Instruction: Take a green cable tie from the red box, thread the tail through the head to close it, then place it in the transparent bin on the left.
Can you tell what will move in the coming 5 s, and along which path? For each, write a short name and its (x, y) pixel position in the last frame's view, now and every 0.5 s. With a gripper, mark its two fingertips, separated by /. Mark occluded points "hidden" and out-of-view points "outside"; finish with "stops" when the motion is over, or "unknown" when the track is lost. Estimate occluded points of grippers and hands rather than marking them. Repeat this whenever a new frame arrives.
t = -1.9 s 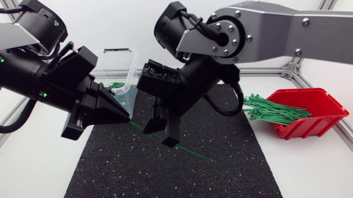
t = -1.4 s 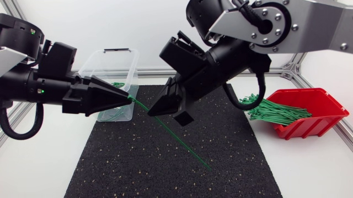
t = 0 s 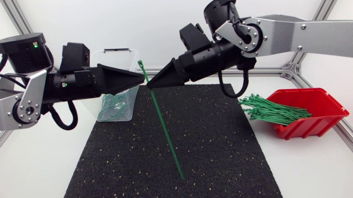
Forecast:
green cable tie: (161, 119) (158, 118) (159, 119) (158, 120) (157, 121) (155, 123) (150, 126) (142, 128) (139, 130) (146, 132) (151, 132)
robot's left gripper: (145, 82)/(146, 79) (146, 80)/(147, 77) (145, 78)/(146, 76) (146, 77)/(146, 76) (146, 76)/(147, 76) (147, 76)/(147, 76) (144, 83)/(144, 83) (138, 90)/(138, 90) (147, 86)/(147, 86) (156, 87)/(156, 86) (162, 87)/(162, 87)
robot's right gripper: (145, 86)/(145, 86) (143, 85)/(143, 85) (144, 87)/(144, 87) (144, 88)/(144, 88) (143, 89)/(143, 89) (141, 89)/(141, 89) (158, 92)/(163, 91) (185, 105)/(195, 94) (194, 111)/(206, 90) (207, 110)/(217, 84) (200, 118)/(201, 91)

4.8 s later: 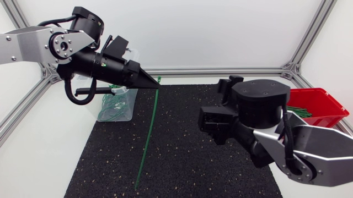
green cable tie: (149, 133) (151, 130) (148, 128) (146, 128) (144, 128) (141, 130) (138, 132) (134, 131) (140, 126) (147, 125) (153, 122)
robot's left gripper: (160, 88)/(160, 88) (163, 88)/(163, 88) (161, 86)/(161, 86) (159, 86)/(159, 86) (157, 90)/(157, 90) (156, 90)/(156, 90) (155, 91)/(155, 91) (154, 87)/(154, 87) (160, 80)/(160, 80) (170, 78)/(170, 78) (175, 71)/(175, 71)
robot's right gripper: (206, 112)/(212, 85) (186, 127)/(183, 101) (167, 152)/(156, 132) (146, 165)/(131, 149) (139, 167)/(123, 155) (132, 164)/(121, 156) (126, 163)/(118, 157) (118, 163)/(110, 158) (122, 162)/(114, 157) (127, 161)/(119, 157) (132, 162)/(125, 158)

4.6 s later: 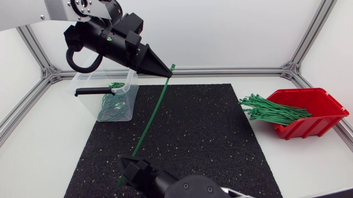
green cable tie: (149, 125) (154, 121) (154, 120) (155, 121) (159, 116) (164, 108) (163, 108) (163, 108) (164, 101) (167, 94) (174, 103)
robot's left gripper: (172, 77)/(172, 77) (176, 72)/(176, 72) (177, 73)/(177, 73) (177, 73)/(177, 73) (174, 80)/(174, 80) (168, 76)/(168, 76) (165, 80)/(165, 80) (159, 81)/(159, 81) (159, 85)/(159, 85) (159, 74)/(159, 74) (160, 77)/(160, 77)
robot's right gripper: (127, 161)/(119, 156) (132, 162)/(125, 158) (133, 165)/(128, 162) (132, 161)/(131, 160) (138, 139)/(138, 139) (151, 126)/(151, 126) (156, 128)/(156, 128) (156, 116)/(156, 116) (161, 93)/(161, 93) (164, 95)/(164, 95) (172, 99)/(172, 99)

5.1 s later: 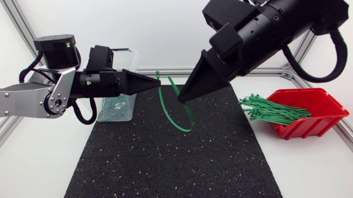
green cable tie: (175, 105) (180, 113) (182, 118) (174, 113) (171, 112) (171, 110) (170, 108) stops
robot's left gripper: (161, 84)/(161, 84) (170, 99)/(170, 99) (170, 102)/(170, 102) (167, 102)/(167, 102) (168, 99)/(168, 99) (168, 97)/(168, 97) (167, 96)/(167, 96) stops
robot's right gripper: (176, 102)/(176, 102) (198, 117)/(198, 117) (181, 110)/(181, 110) (165, 108)/(165, 108) (159, 105)/(159, 105) (160, 102)/(160, 102) (162, 94)/(162, 94) (161, 89)/(161, 89) stops

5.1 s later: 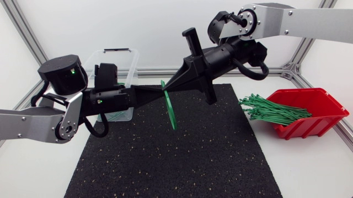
green cable tie: (169, 106) (169, 106) (168, 106) (169, 106) (168, 106) (169, 107) (169, 107) (170, 107) (173, 106) (175, 109) (175, 112)
robot's right gripper: (160, 91)/(160, 91) (161, 89)/(161, 89) (159, 94)/(159, 94) (159, 93)/(159, 93) (161, 90)/(161, 90) (159, 93)/(159, 93) (159, 93)/(159, 93) (159, 92)/(159, 92) (164, 91)/(164, 91) (165, 89)/(165, 89) (163, 81)/(169, 95)

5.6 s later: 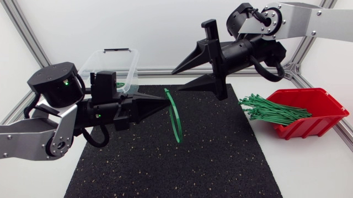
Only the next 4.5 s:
green cable tie: (174, 115) (174, 115) (174, 116) (176, 115) (180, 112) (179, 109) (177, 108) (172, 109) (169, 105) (138, 81)
robot's left gripper: (171, 103)/(171, 103) (172, 104)/(172, 104) (172, 104)/(172, 104) (172, 104)/(172, 104) (177, 105)/(177, 105) (177, 103)/(177, 103) (176, 103)/(176, 103) (170, 98)/(170, 98) (167, 97)/(167, 97) (133, 74)/(133, 74)
robot's right gripper: (169, 73)/(175, 90) (159, 87)/(165, 99) (160, 87)/(163, 93) (163, 90)/(163, 90) (163, 89)/(163, 89) (162, 89)/(162, 89) (161, 89)/(161, 89) (170, 78)/(176, 89) (186, 77)/(205, 89) (219, 70)/(244, 72)

